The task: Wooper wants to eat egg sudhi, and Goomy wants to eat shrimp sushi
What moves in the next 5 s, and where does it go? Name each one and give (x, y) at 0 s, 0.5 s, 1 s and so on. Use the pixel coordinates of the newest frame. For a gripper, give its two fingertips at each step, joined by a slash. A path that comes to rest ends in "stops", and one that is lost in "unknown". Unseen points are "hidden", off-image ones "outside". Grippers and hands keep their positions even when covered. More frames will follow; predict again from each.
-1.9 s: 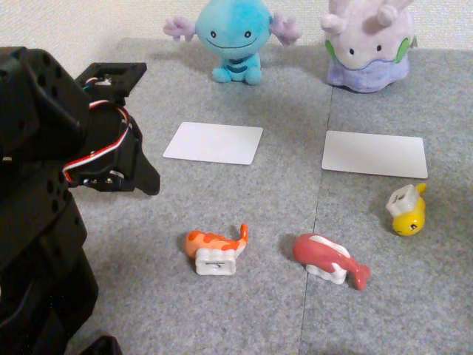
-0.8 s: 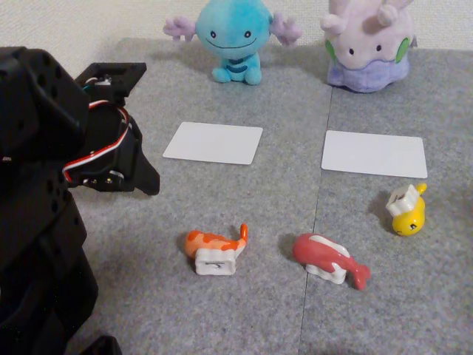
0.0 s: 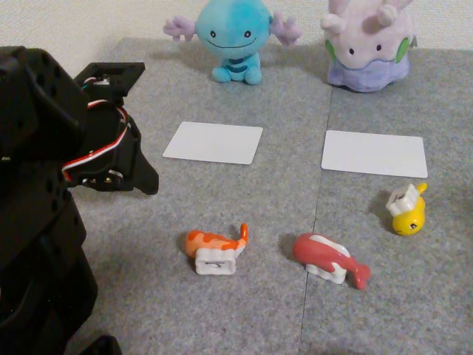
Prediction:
yellow egg sushi figurine: (407, 211) (407, 211) (407, 211) (407, 211) (407, 211) (407, 211) (407, 211) (391, 205) (389, 196) (387, 188) (388, 188)
gripper: (121, 195)/(137, 195) (122, 184)/(138, 184) (165, 124)/(181, 125) (215, 52)/(232, 53) (331, 119)/(393, 123) (342, 184)/(406, 192) (365, 216)/(414, 226) (369, 219)/(394, 223) (371, 221)/(373, 222) (368, 220)/(388, 224) (348, 207)/(397, 223)

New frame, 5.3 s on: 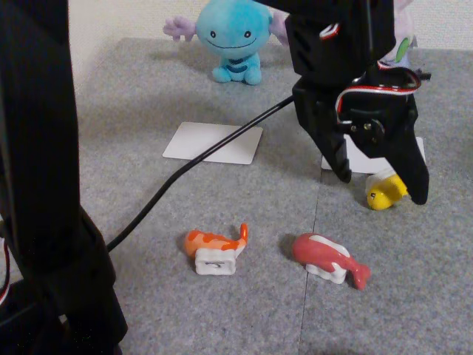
yellow egg sushi figurine: (389, 189) (389, 189) (389, 189) (389, 188) (389, 188) (388, 187) (388, 187) (390, 180) (331, 124) (254, 93) (209, 121)
gripper: (355, 186)/(403, 201) (370, 173)/(403, 182) (375, 175)/(401, 183) (364, 193)/(390, 202) (362, 196)/(387, 205) (370, 197)/(384, 203) (372, 197)/(386, 203) (377, 187)/(389, 192) (352, 130)/(365, 133) (220, 90)/(231, 91) (197, 145)/(207, 147)

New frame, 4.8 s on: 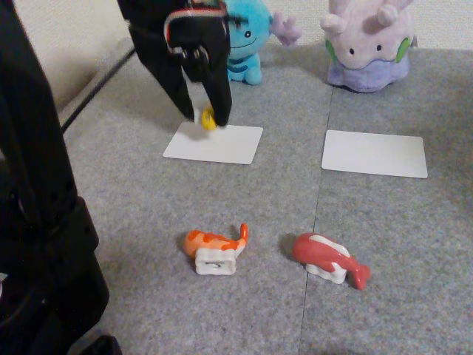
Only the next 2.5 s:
yellow egg sushi figurine: (207, 110) (211, 136) (211, 136) (211, 136) hidden hidden
gripper: (197, 120)/(208, 122) (201, 149)/(212, 151) (193, 149)/(241, 156) (162, 129)/(225, 116) (165, 206)/(219, 191) (158, 243)/(207, 209)

